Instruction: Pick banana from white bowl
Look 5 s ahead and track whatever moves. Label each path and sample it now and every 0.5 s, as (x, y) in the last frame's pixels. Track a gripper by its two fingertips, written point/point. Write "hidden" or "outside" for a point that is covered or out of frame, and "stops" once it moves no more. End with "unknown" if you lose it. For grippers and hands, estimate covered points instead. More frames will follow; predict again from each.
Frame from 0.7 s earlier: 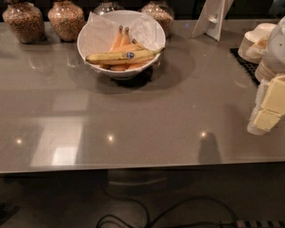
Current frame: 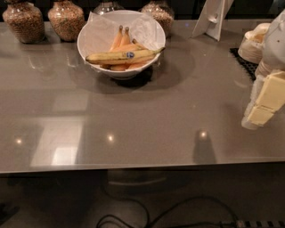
robot gripper: (248, 126)/(244, 48) (216, 101)/(214, 24) (184, 75)/(183, 1) (171, 71)/(172, 1) (159, 67)/(160, 2) (147, 60)/(148, 7) (136, 50)/(136, 22) (128, 46)/(127, 34) (126, 54)/(125, 37) (125, 62)/(124, 40) (124, 65)/(123, 44)

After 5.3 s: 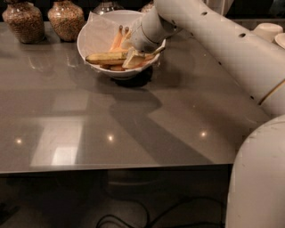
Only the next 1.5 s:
robot gripper: (124, 67)/(122, 46) (124, 66)/(123, 48) (126, 63)/(124, 47) (127, 61)/(126, 45)

